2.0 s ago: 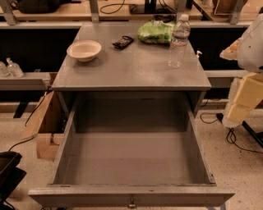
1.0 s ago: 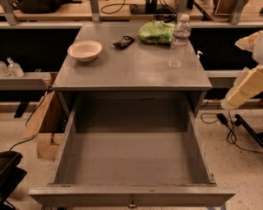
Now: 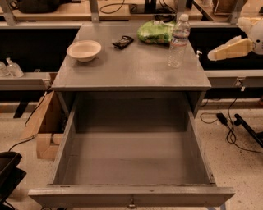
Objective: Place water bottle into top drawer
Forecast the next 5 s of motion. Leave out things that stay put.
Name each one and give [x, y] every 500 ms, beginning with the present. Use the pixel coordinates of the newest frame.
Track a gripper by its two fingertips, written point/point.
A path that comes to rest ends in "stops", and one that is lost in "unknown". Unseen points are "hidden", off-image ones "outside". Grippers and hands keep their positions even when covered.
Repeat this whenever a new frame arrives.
clear plastic water bottle: [179, 43] [179, 43] [179, 43] [179, 43] [179, 43] [179, 43] [178, 43] [177, 42] [173, 39] [167, 38] [159, 46]
robot gripper: [210, 56]/[239, 21] [207, 55]/[236, 21] [197, 52]/[224, 23] [184, 48]/[208, 26] [177, 47]/[198, 28] [169, 47]/[190, 29] [164, 42]/[177, 30] [165, 40]/[173, 32] [162, 37]/[168, 30] [155, 38]/[162, 29] [146, 46]/[154, 34]

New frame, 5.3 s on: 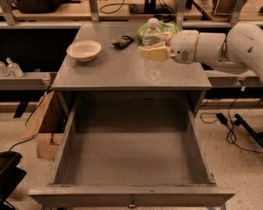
clear plastic water bottle: [154, 50] [151, 58] [143, 85] [136, 102] [127, 113] [120, 119] [113, 125] [108, 130] [105, 132] stops
robot gripper: [140, 51]/[149, 38] [138, 59]/[147, 45] [131, 86]/[139, 72] [123, 102]/[132, 89] [114, 114]/[123, 101] [107, 120]/[116, 106] [101, 126]/[109, 113] [96, 131]/[103, 118] [93, 133]/[101, 120] [91, 135]/[101, 119] [89, 139]/[102, 114]

